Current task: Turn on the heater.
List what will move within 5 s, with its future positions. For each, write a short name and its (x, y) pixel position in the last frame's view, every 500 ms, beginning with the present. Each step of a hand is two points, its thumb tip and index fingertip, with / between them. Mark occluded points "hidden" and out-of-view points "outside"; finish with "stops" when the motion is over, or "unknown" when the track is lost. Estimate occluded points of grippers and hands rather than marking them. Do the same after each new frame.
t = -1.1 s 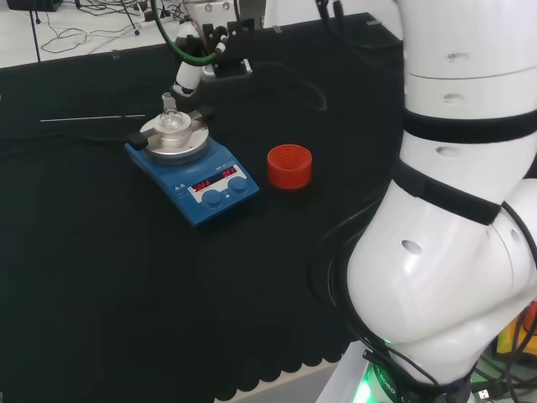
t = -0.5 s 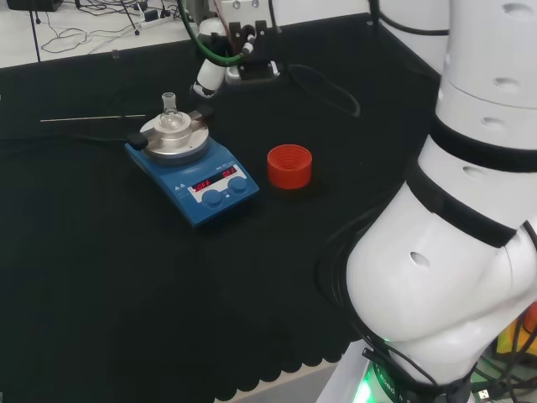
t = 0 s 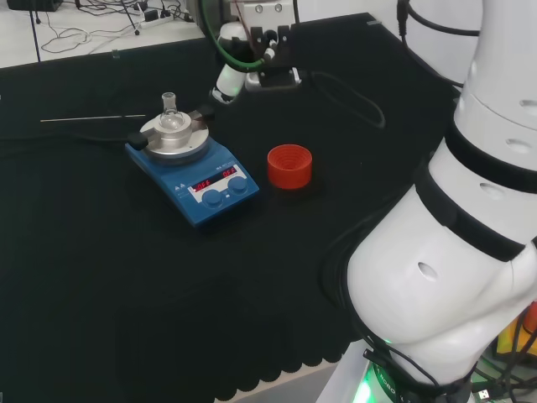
white and black robot hand: (218, 102)/(218, 74) (237, 138)/(234, 107) (244, 156)/(237, 128) (248, 168)/(235, 145) (252, 172)/(232, 152) (252, 174)/(228, 156) (248, 178)/(225, 162) (245, 187)/(222, 173) (238, 198)/(215, 185) (233, 205)/(211, 193) (233, 206)/(210, 194)

